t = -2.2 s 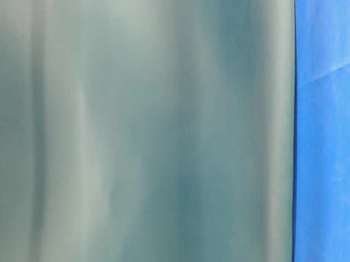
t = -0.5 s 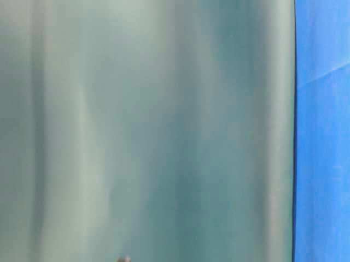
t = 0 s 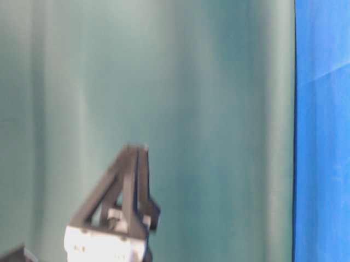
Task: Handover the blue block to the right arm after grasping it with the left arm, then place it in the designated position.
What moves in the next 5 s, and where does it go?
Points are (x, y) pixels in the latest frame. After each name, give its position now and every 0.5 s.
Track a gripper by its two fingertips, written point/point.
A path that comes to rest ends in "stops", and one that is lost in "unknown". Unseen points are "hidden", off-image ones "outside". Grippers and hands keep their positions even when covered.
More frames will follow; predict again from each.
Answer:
left gripper: (132, 146)/(143, 147) (159, 88)/(166, 99) (199, 102)/(196, 111) (210, 110)/(207, 118) (222, 118)/(218, 124) (229, 122)/(225, 127) (277, 123)/(266, 131) (339, 125)/(320, 137) outside outside (349, 131)/(349, 143)

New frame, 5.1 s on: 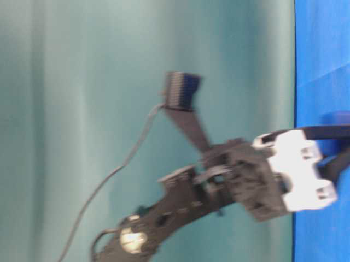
blue block: (339, 133) (223, 139) (172, 143) (172, 143) (161, 141) (142, 144) (100, 162) (92, 173) stops
left gripper: (349, 131)/(349, 143) (248, 135)/(239, 142) (195, 137)/(191, 145) (195, 137)/(191, 145) (182, 133)/(181, 141) (159, 133)/(163, 139) (108, 147)/(121, 148) (97, 157)/(112, 155) stops
right gripper: outside outside outside outside outside outside outside (134, 0)/(144, 1) (114, 3)/(144, 0) (95, 4)/(144, 0) (86, 2)/(144, 0)

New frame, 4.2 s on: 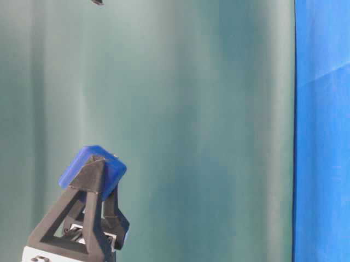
blue block: (93, 173) (93, 173) (92, 173) (92, 173) (92, 173) (92, 173) (92, 173) (93, 173) (99, 174) (106, 175) (110, 168)
left gripper: (98, 157)/(113, 156) (98, 157)/(112, 156) (98, 157)/(112, 156) (97, 157)/(112, 156) (97, 157)/(112, 156) (97, 157)/(112, 156) (97, 157)/(112, 156) (97, 157)/(111, 155) (95, 157)/(111, 155) (92, 157)/(110, 155) (91, 157)/(109, 155)
right gripper: (101, 4)/(144, 0) (92, 3)/(144, 0) (83, 2)/(144, 0) (78, 7)/(144, 5) (78, 23)/(144, 18) (76, 83)/(143, 76) (71, 162)/(140, 155) (63, 193)/(135, 190) (69, 194)/(139, 190) (75, 194)/(143, 189) (80, 188)/(145, 181)

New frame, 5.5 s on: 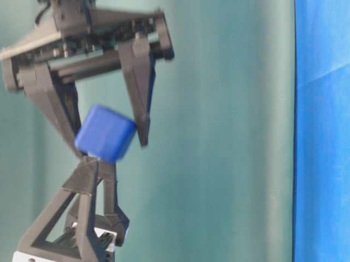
blue block: (106, 134) (96, 83) (94, 83) (96, 68) (97, 64) (98, 64) (99, 63) (100, 63) (115, 55) (132, 45) (145, 37)
left gripper: (91, 158)/(109, 155) (93, 165)/(111, 160) (97, 166)/(114, 161) (104, 168)/(120, 162) stops
right gripper: (83, 159)/(144, 146) (78, 115)/(135, 99) (85, 109)/(128, 94) (100, 85)/(110, 78) (102, 82)/(109, 75) (104, 82)/(110, 74) (105, 82)/(111, 73) (106, 82)/(112, 73) (128, 76)/(128, 61) (150, 68)/(147, 47) (163, 61)/(160, 37)

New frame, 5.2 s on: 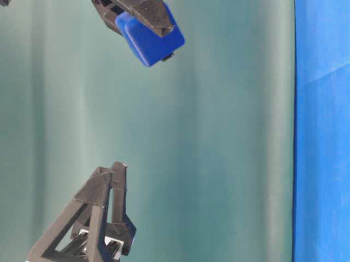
blue block: (150, 34) (183, 51) (261, 81) (323, 108) (348, 133) hidden hidden hidden hidden hidden hidden
right gripper: (168, 58)/(166, 33) (198, 72)/(203, 54) (272, 98)/(290, 90) (329, 119)/(346, 115) (349, 136)/(349, 134) outside outside outside outside (205, 81)/(210, 72) (130, 38)/(134, 34)

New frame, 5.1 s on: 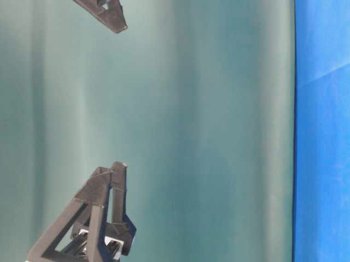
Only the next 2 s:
right gripper: (120, 32)/(124, 28) (122, 35)/(122, 21) (125, 37)/(121, 14) (130, 36)/(125, 13) (130, 36)/(124, 13)

